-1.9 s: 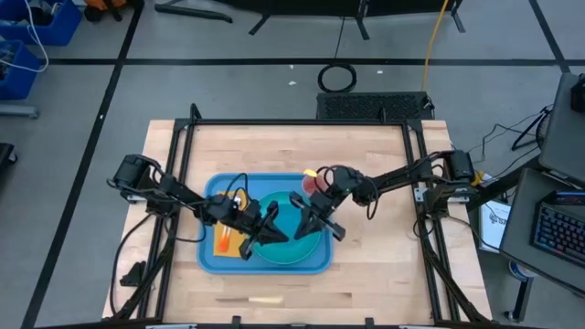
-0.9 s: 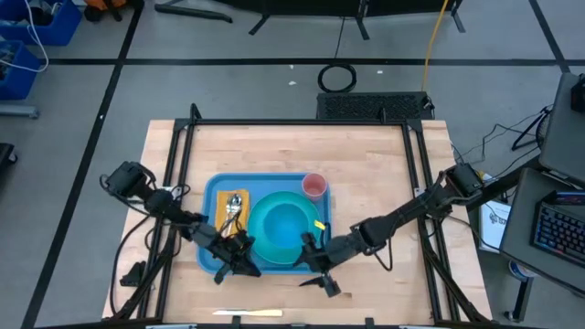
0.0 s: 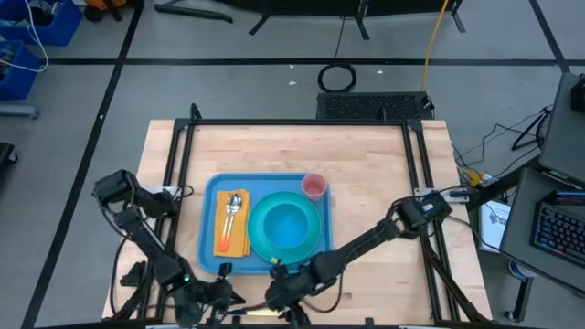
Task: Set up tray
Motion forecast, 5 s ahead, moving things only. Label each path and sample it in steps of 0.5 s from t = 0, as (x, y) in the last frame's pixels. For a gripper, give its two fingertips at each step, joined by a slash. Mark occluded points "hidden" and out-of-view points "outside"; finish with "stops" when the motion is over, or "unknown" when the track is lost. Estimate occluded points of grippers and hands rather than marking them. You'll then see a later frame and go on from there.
knife with cream handle: (248, 313) (251, 314) (253, 315) (254, 316) (254, 315) (250, 315) (245, 315) (241, 313) (239, 308) (244, 298) (256, 286)
robot's left gripper: (247, 304)/(247, 304) (242, 304)/(241, 305) (242, 302)/(242, 303) (241, 304)/(240, 304) (240, 306)/(240, 306) (239, 309)/(239, 310) (239, 309)/(239, 310) (238, 314)/(238, 315) (225, 325)/(224, 327) outside (226, 305)/(226, 307)
robot's right gripper: (279, 317)/(274, 302) (277, 327)/(273, 313) (267, 326)/(264, 310) outside/(259, 318) outside/(259, 316) (270, 317)/(269, 302) (274, 304)/(273, 300) (265, 313)/(265, 310) (261, 307)/(260, 303) (258, 297)/(257, 293) (280, 283)/(279, 279)

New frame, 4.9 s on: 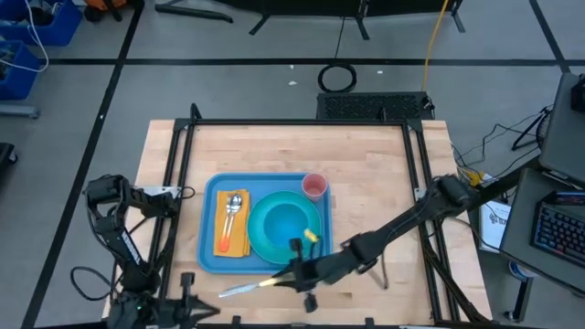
knife with cream handle: (251, 286) (276, 288) (301, 290) (298, 290) (292, 277) (289, 275) (287, 272) (285, 274) (285, 290) (285, 303) (285, 303)
robot's left gripper: (219, 314)/(219, 316) (246, 290)/(245, 291) (277, 274)/(275, 281) (295, 262)/(290, 280) (302, 255)/(297, 270) (304, 252)/(299, 266) (305, 251)/(300, 263) (304, 253)/(303, 254) (305, 249)/(305, 251) (276, 248)/(275, 251) (255, 239)/(254, 242)
robot's right gripper: (274, 285)/(273, 281) (311, 305)/(308, 301) (309, 286)/(306, 283) (305, 286)/(301, 283) (299, 275)/(295, 272) (297, 273)/(294, 269) (293, 269)/(290, 266) (293, 269)/(291, 267) (289, 265)/(289, 265) (289, 265)/(289, 265) (296, 289)/(289, 276)

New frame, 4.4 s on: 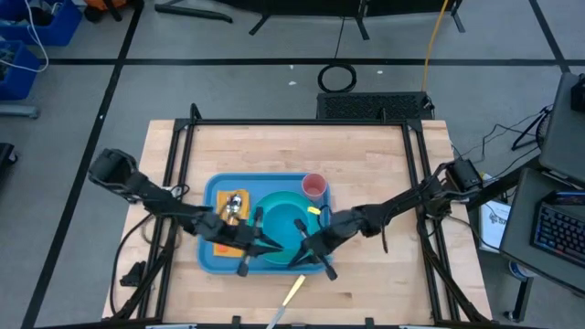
knife with cream handle: (285, 303) (285, 303) (284, 304) (281, 305) (278, 306) (273, 313) (266, 321) (286, 294) (303, 283) (308, 271) (310, 268)
robot's left gripper: (286, 249)/(285, 251) (255, 240)/(255, 242) (255, 240)/(255, 242) (256, 241)/(255, 243) (256, 241)/(255, 243) (256, 240)/(255, 243) (248, 253)/(247, 255) (241, 247)/(241, 249) (251, 248)/(250, 250) (273, 246)/(267, 257) (297, 247)/(285, 268)
robot's right gripper: (288, 267)/(288, 267) (296, 284)/(291, 274) (302, 296)/(293, 284) (299, 298)/(292, 286) (298, 295)/(295, 289) (290, 299)/(289, 296) (284, 310)/(282, 306) (292, 293)/(290, 289) (307, 283)/(304, 280) (307, 272)/(304, 269) (310, 269)/(307, 266)

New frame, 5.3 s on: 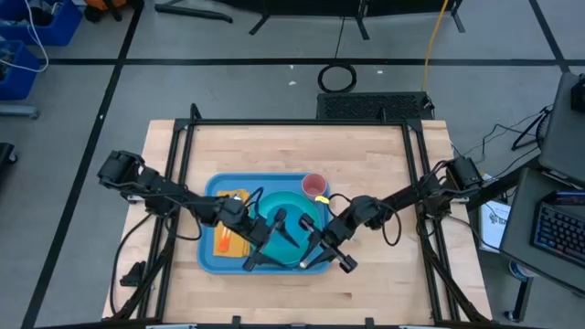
knife with cream handle: (303, 265) (301, 261) (299, 259) (299, 259) (301, 258) (300, 259) (288, 265) (286, 267) (288, 272) (299, 282) (298, 282)
robot's left gripper: (299, 247)/(288, 267) (301, 244)/(291, 263) (301, 243)/(292, 260) (300, 244)/(294, 256) (297, 250)/(289, 262) (297, 251)/(288, 263) (296, 252)/(287, 265) (294, 255)/(286, 266) (294, 252)/(286, 262) (290, 259)/(282, 270) (297, 250)/(291, 262)
robot's right gripper: (305, 267)/(302, 264) (301, 261)/(298, 258) (300, 259)/(297, 256) (300, 259)/(297, 256) (303, 262)/(300, 259) (300, 257)/(297, 254) (290, 265)/(287, 262) (291, 265)/(288, 262) (293, 279)/(289, 276) (305, 285)/(302, 282) (306, 284)/(303, 281)

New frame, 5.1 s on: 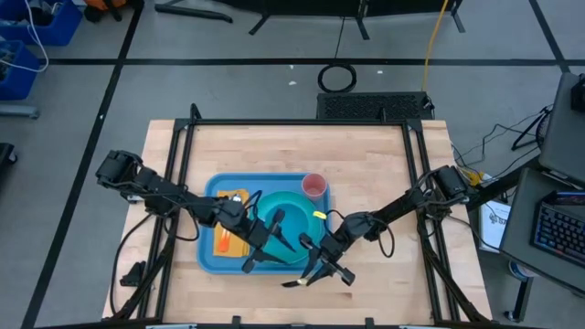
knife with cream handle: (297, 282) (291, 270) (286, 266) (282, 265) (281, 263) (280, 260) (280, 258) (265, 250) (247, 240) (233, 231) (233, 227)
robot's left gripper: (296, 252)/(290, 264) (294, 257)/(287, 269) (296, 253)/(289, 266) (294, 258)/(287, 269) (294, 258)/(287, 270) (291, 263)/(287, 270) (290, 265)/(289, 267) (288, 268)/(287, 270) (275, 261)/(275, 263) (247, 232)/(247, 233) (238, 228)/(238, 229)
robot's right gripper: (305, 283)/(302, 281) (298, 272)/(296, 269) (295, 269)/(293, 266) (294, 269)/(292, 266) (294, 269)/(292, 267) (293, 268)/(291, 265) (292, 267)/(290, 264) (294, 270)/(287, 260) (294, 271)/(288, 262) (299, 278)/(292, 269) (297, 275)/(290, 266)

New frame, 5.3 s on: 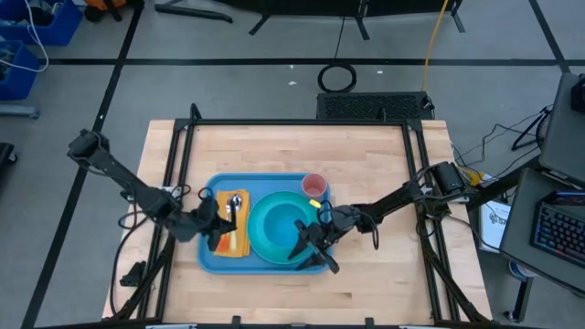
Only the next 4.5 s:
knife with cream handle: (233, 225) (235, 222) (238, 219) (240, 219) (243, 218) (244, 217) (244, 217) (244, 218) (241, 219) (239, 220)
robot's left gripper: (237, 227)/(237, 228) (238, 225)/(238, 226) (241, 221)/(241, 221) (242, 222)/(243, 223) (246, 220)/(246, 221) (246, 217)/(247, 218) (247, 217)/(247, 217) (246, 220)/(247, 220) (243, 221)/(244, 222) (240, 221)/(240, 222)

